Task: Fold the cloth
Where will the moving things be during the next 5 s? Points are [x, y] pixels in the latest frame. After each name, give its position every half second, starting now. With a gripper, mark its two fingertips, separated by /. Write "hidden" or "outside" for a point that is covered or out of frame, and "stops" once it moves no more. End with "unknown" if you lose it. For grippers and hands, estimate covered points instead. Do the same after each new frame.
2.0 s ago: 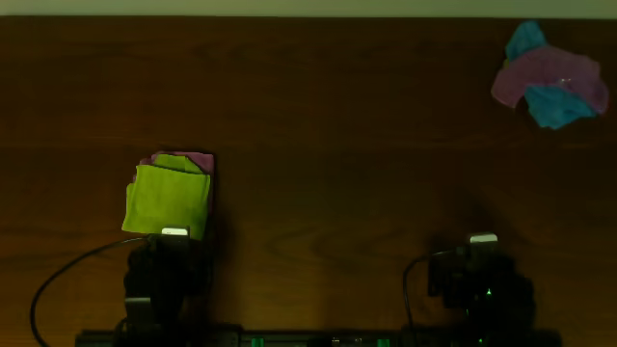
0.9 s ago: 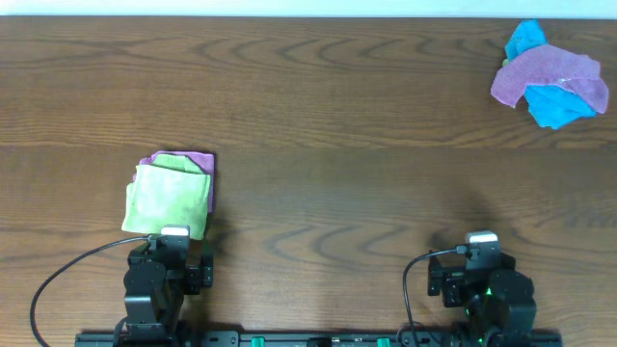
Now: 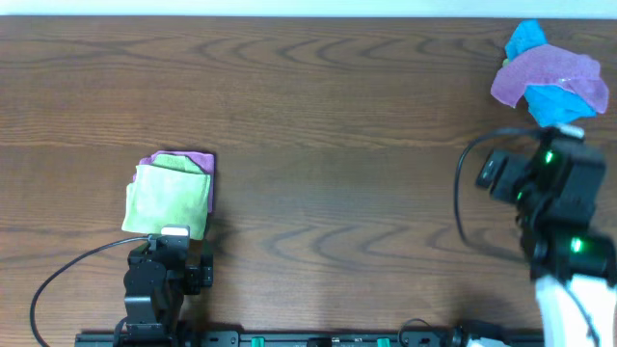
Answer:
purple cloth: [550, 75] [550, 75] [550, 75] [550, 75] [550, 75] [549, 74] [547, 74] [547, 73] [536, 82] stops
robot's right gripper: [493, 151]/[549, 170] [552, 77]/[605, 101] [554, 62]/[606, 87] [568, 45]/[608, 73] [551, 51]/[583, 79] [540, 67]/[560, 87] [547, 79]/[547, 79] [561, 65]/[561, 65] [560, 51]/[579, 67] [550, 61]/[571, 78] [555, 75]/[555, 75]

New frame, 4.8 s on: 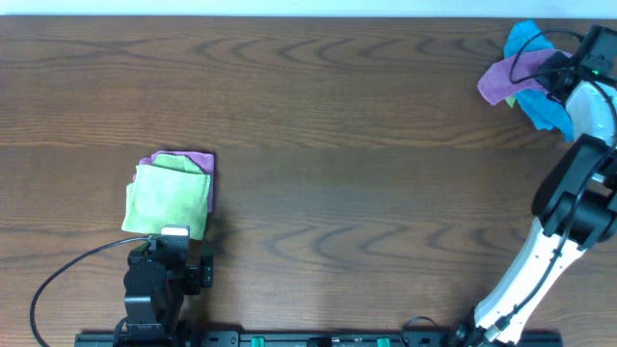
purple cloth: [537, 83] [533, 84] [512, 83] [464, 108] [455, 168] [378, 158] [352, 142] stops
robot's left gripper: [156, 240]/[204, 242] [155, 240]/[204, 242] [156, 240]/[204, 242] [156, 240]/[204, 242] [156, 240]/[204, 242] [156, 240]/[204, 242] [156, 240]/[204, 242] [156, 240]/[204, 242] [166, 234]/[213, 235] [183, 219]/[227, 218] [246, 157]/[282, 160]
robot's right gripper: [553, 73]/[558, 77] [553, 79]/[553, 79] [547, 55]/[547, 55] [478, 87]/[478, 87] [462, 153]/[462, 153] [381, 146]/[381, 146] [346, 115]/[358, 114] [332, 95]/[369, 95] [361, 121]/[398, 128] [383, 142]/[415, 156] [379, 142]/[401, 162]

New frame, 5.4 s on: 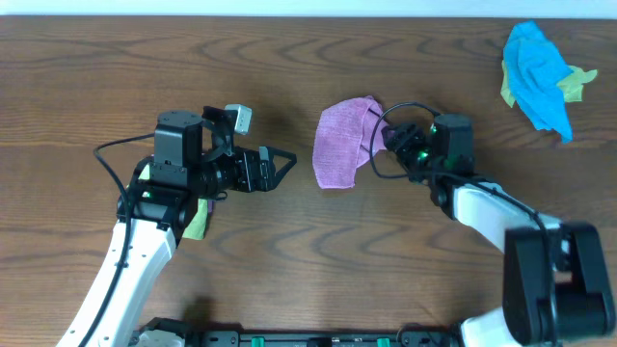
purple cloth: [349, 140] [349, 140] [351, 139] [360, 142] [384, 158] [396, 163] [404, 165] stops
robot's left gripper: [262, 155]/[294, 158] [262, 166]/[294, 165] [262, 169]/[294, 167] [261, 169]/[293, 168] [259, 171]/[292, 169] [256, 172]/[289, 170] [253, 195]/[290, 191] [273, 162]/[313, 160] [309, 155]/[349, 156] [324, 168]/[363, 170] [321, 165]/[360, 168]
robot's right gripper: [385, 129]/[398, 148] [391, 129]/[398, 140] [398, 126]/[398, 126] [411, 113]/[411, 113] [427, 113]/[427, 113] [434, 112]/[456, 129] [437, 141]/[466, 168] [438, 190]/[463, 223] [407, 211]/[419, 239] [394, 201]/[401, 224] [384, 209]/[384, 209]

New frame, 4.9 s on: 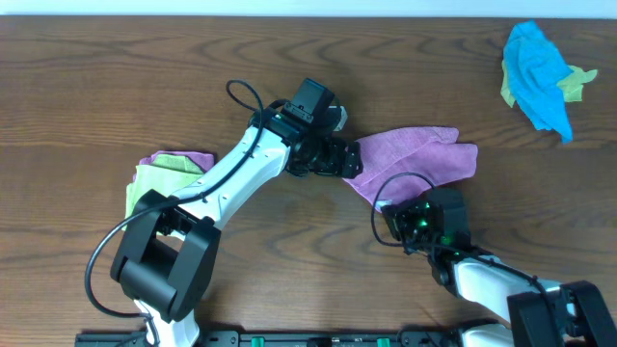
purple cloth: [404, 165] [404, 165] [404, 165] [405, 165] [403, 165] [399, 164] [393, 164] [376, 166] [370, 178] [374, 186] [379, 191]
robot's left gripper: [323, 167]/[361, 169] [330, 172]/[368, 172] [342, 168]/[378, 163] [348, 179]/[385, 175] [353, 180]/[377, 177] [360, 175]/[361, 175] [316, 146]/[317, 145] [296, 156]/[296, 155] [284, 180]/[284, 180] [274, 180]/[274, 180] [264, 201]/[265, 201]
robot's right gripper: [384, 209]/[384, 210] [384, 209]/[384, 209] [384, 209]/[384, 209] [384, 209]/[384, 209] [384, 209]/[384, 209] [383, 209]/[383, 209] [379, 210]/[379, 210] [369, 214]/[369, 214] [377, 235]/[377, 235] [397, 227]/[397, 227] [402, 251]/[402, 251]

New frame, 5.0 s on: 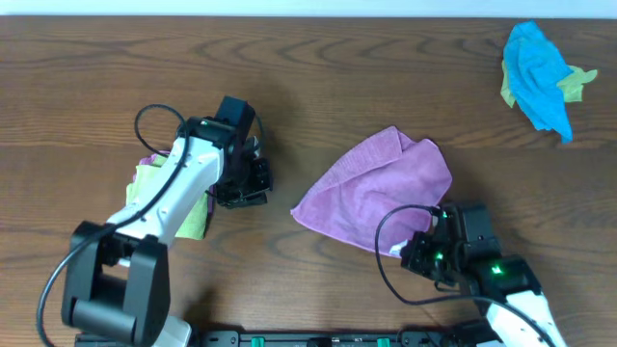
purple cloth: [380, 192] [384, 199] [384, 203] [384, 203] [384, 203] [384, 203] [383, 203] [380, 201] [369, 189] [354, 168] [346, 162]
robot's left gripper: [264, 200]/[265, 199] [261, 195]/[262, 195] [247, 187]/[261, 183] [247, 161]/[266, 158] [247, 161]/[266, 158] [247, 161]/[266, 158] [247, 159]/[266, 156] [245, 158]/[264, 155] [233, 155]/[251, 150] [222, 152]/[241, 147] [222, 152]/[241, 147]
robot's right gripper: [403, 252]/[403, 252] [407, 247]/[425, 256] [398, 181]/[423, 189] [379, 150]/[403, 157] [396, 142]/[415, 148] [391, 146]/[408, 151] [385, 147]/[394, 149] [369, 133]/[369, 133] [325, 118]/[325, 118] [304, 109]/[304, 109] [276, 104]/[289, 105]

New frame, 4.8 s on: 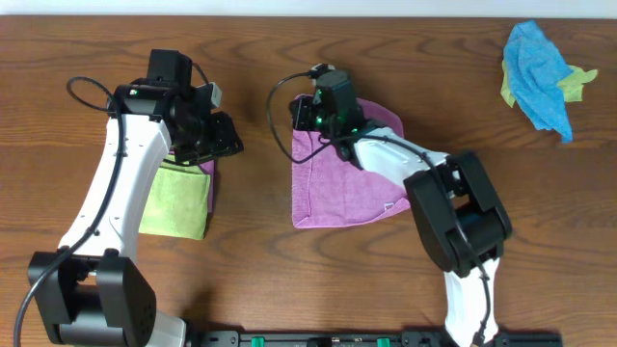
purple cloth: [348, 162] [343, 161] [337, 161] [332, 160] [329, 160] stops
robot's left gripper: [222, 153]/[241, 147] [222, 152]/[240, 147] [222, 154]/[240, 149] [222, 154]/[240, 149] [223, 154]/[240, 149] [222, 153]/[239, 148] [220, 153]/[238, 148] [217, 155]/[230, 150] [210, 220]/[230, 207] [247, 231]/[270, 209] [268, 230]/[290, 207]
robot's right gripper: [287, 103]/[294, 104] [264, 102]/[277, 104] [266, 119]/[283, 121] [269, 117]/[284, 119] [262, 120]/[274, 121] [236, 117]/[248, 118] [216, 115]/[230, 115] [316, 113]/[336, 112] [386, 171]/[410, 172] [378, 199]/[410, 208] [373, 188]/[404, 201]

